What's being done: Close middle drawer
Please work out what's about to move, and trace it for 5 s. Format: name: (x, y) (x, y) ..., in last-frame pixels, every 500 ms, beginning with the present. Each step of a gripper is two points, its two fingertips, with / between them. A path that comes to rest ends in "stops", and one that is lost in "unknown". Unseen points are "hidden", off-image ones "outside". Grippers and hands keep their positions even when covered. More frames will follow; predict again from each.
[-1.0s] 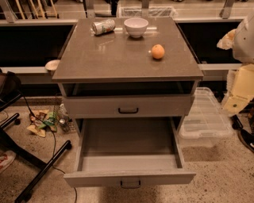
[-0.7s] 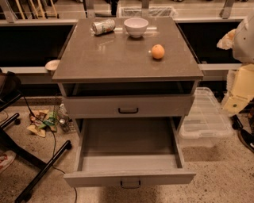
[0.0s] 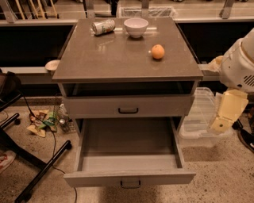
robot gripper with yellow fingers: (202, 68)/(210, 132) (195, 84)/(203, 147) (187, 99)/(195, 162) (181, 110)/(190, 172) (182, 110)/(190, 174) (173, 129)/(183, 188) (167, 145)/(179, 201) (165, 151)/(180, 201) (166, 155)/(179, 201) (161, 168)/(174, 201) (161, 186)/(169, 201)

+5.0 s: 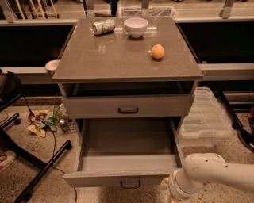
grey drawer with black handle: (129, 153) (129, 153) (129, 153) (129, 151) (129, 148) (129, 143) (129, 141) (129, 139) (129, 138) (129, 134) (129, 129)
robot gripper with yellow fingers: (161, 186)/(169, 201) (160, 187)/(163, 198) (160, 183)/(162, 191) (160, 181)/(162, 189) (160, 174)/(165, 193) (160, 165)/(169, 200) (159, 162)/(168, 195) (158, 162)/(164, 182) (158, 163)/(160, 170) (157, 151)/(162, 173) (157, 142)/(166, 176)

